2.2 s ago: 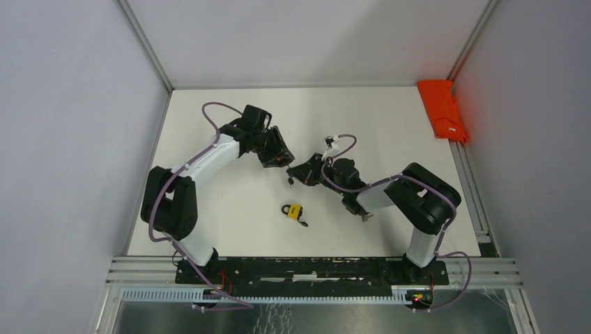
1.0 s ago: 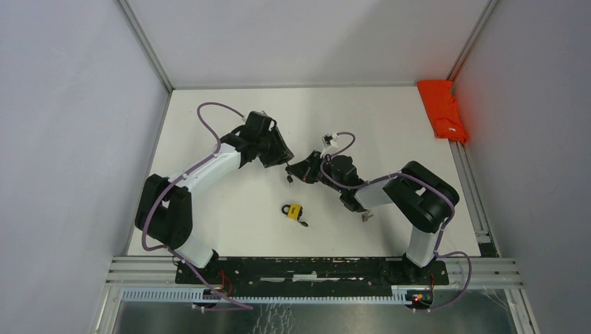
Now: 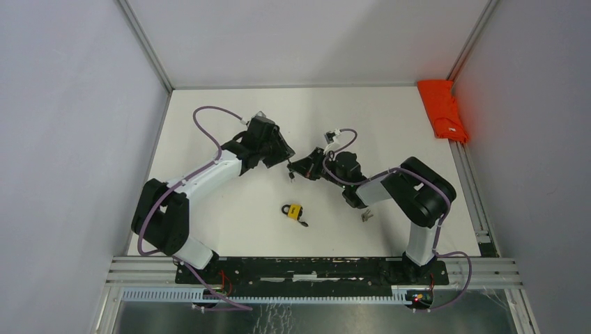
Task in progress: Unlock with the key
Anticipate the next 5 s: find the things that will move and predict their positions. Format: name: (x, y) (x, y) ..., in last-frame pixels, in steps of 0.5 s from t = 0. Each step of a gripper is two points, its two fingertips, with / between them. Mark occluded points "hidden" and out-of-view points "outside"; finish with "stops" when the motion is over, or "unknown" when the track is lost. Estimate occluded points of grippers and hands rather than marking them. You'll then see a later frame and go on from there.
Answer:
bunch of black-headed keys: (291, 170) (293, 166) (294, 165) (292, 163) (294, 164) (308, 160) hidden hidden hidden hidden hidden
robot's left gripper: (284, 160)/(294, 154) (285, 156)/(294, 150) (285, 156)/(294, 150) (283, 154)/(292, 148) (285, 154)/(294, 148) (277, 149)/(286, 142) (265, 150)/(273, 143) (253, 152)/(262, 146) (249, 152)/(258, 145) stops
robot's right gripper: (290, 164)/(290, 164) (291, 160)/(291, 160) (291, 159)/(291, 159) (289, 157)/(289, 157) (292, 158)/(292, 158) (306, 155)/(306, 155) (328, 153)/(328, 153) (338, 165)/(338, 165) (319, 173)/(325, 166) (327, 166)/(335, 161) (322, 174)/(329, 170)

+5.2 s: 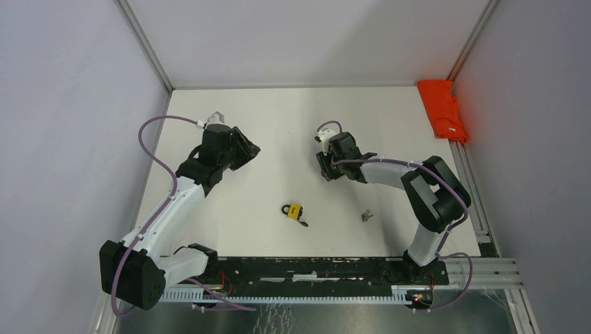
bunch of black-headed keys: hidden hidden hidden hidden (333, 177) hidden hidden hidden (328, 181) (322, 182) (319, 188)

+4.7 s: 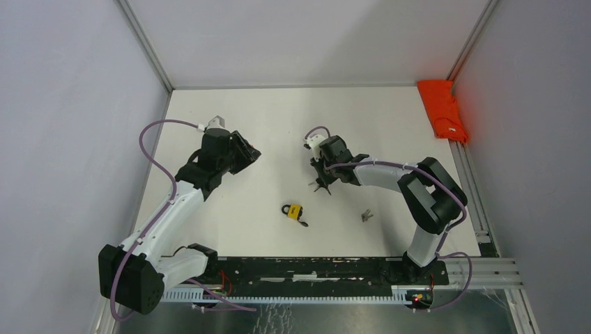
orange padlock: (252, 149) (252, 149) (252, 149) (252, 149) (253, 149) (254, 148) (263, 148) (267, 149) (266, 149) (263, 150) (259, 145)
bunch of black-headed keys: (320, 185) (319, 191) (319, 195) (319, 196) (378, 206) (412, 210) (411, 209) (410, 209) hidden (405, 197) (392, 188)
robot's left gripper: (248, 159)/(258, 153) (249, 159)/(258, 153) (249, 158)/(258, 152) (249, 157)/(258, 152) (250, 158)/(259, 152) (251, 158)/(260, 152) (264, 156)/(272, 152) (267, 159)/(275, 155) (267, 159)/(275, 155) (262, 161)/(271, 158) (257, 156)/(267, 152)
robot's right gripper: (320, 178)/(322, 177) (317, 185)/(321, 181) (314, 191)/(319, 186) (307, 195)/(312, 189) (314, 189)/(314, 189) (343, 184)/(348, 180) (385, 203)/(399, 204) (404, 207)/(418, 212) (400, 208)/(412, 213) (387, 192)/(396, 195) (361, 178)/(370, 179)

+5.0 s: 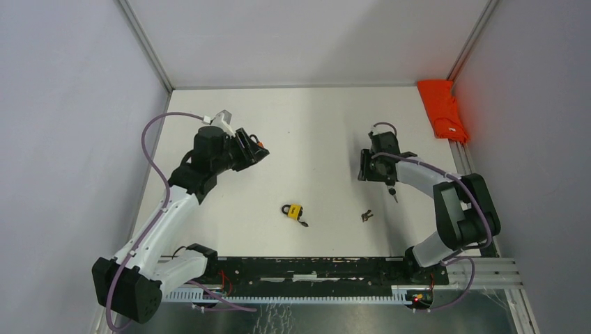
bunch of black-headed keys: (392, 187) (392, 187) (392, 187) (392, 187) (392, 185) (386, 180) (351, 177) (336, 177) (336, 179) (337, 181) (340, 183)
robot's right gripper: (360, 177)/(369, 178) (355, 151)/(370, 149) (379, 160)/(396, 159) (384, 188)/(401, 187) (390, 182)/(394, 182) (387, 180)/(387, 180) (346, 177)/(346, 177) (336, 185)/(345, 178) (333, 180)/(341, 176) (331, 171)/(340, 168) (334, 178)/(342, 176)

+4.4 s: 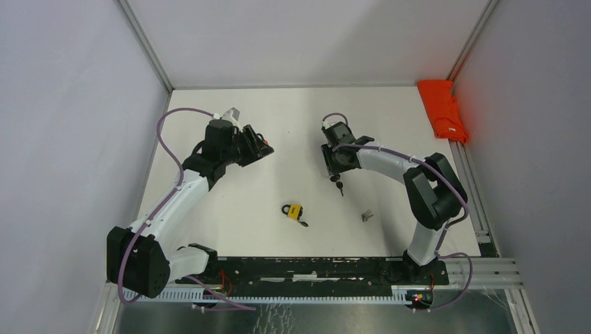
orange padlock: (264, 144) (263, 144) (262, 144) (262, 144) (262, 144) (262, 144) (262, 144) (261, 144) (260, 144) (261, 138) (266, 125)
bunch of black-headed keys: (337, 181) (339, 183) (343, 186) (346, 190) (347, 192) (338, 186) (331, 184) (326, 185) (326, 189) (320, 188) (303, 179)
robot's left gripper: (262, 154)/(271, 150) (261, 155)/(270, 151) (261, 155)/(270, 150) (261, 155)/(270, 150) (261, 155)/(270, 150) (261, 155)/(270, 150) (260, 155)/(269, 151) (259, 155)/(268, 151) (259, 155)/(268, 151) (258, 154)/(267, 150) (272, 132)/(279, 129)
robot's right gripper: (331, 171)/(340, 169) (333, 178)/(341, 176) (340, 179)/(345, 178) (343, 184)/(350, 183) (346, 185)/(348, 184) (344, 185)/(344, 185) (321, 180)/(321, 180) (318, 182)/(322, 179) (323, 183)/(323, 183) (322, 186)/(322, 186) (302, 176)/(302, 176)

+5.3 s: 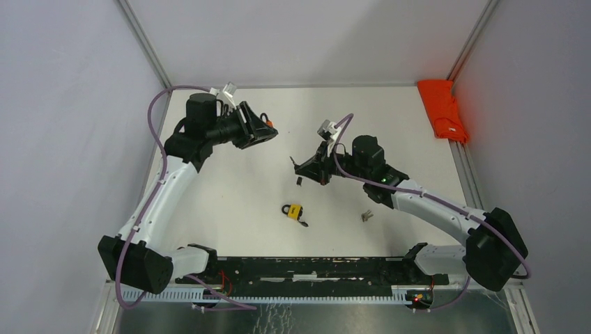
orange padlock: (268, 124) (253, 126) (252, 127) stops
bunch of black-headed keys: (297, 173) (283, 167) (279, 171) (271, 165) (265, 161) (263, 162) (262, 161) (261, 159) stops
robot's left gripper: (268, 137)/(276, 132) (253, 139)/(262, 133) (251, 140)/(261, 134) stops
robot's right gripper: (296, 170)/(296, 170) (282, 164)/(282, 164) (277, 171)/(277, 171) (269, 166)/(269, 166) (264, 159)/(264, 159) (262, 160)/(262, 160) (259, 158)/(259, 158) (259, 157)/(259, 157) (259, 156)/(259, 156) (258, 155)/(258, 155) (256, 152)/(256, 152)

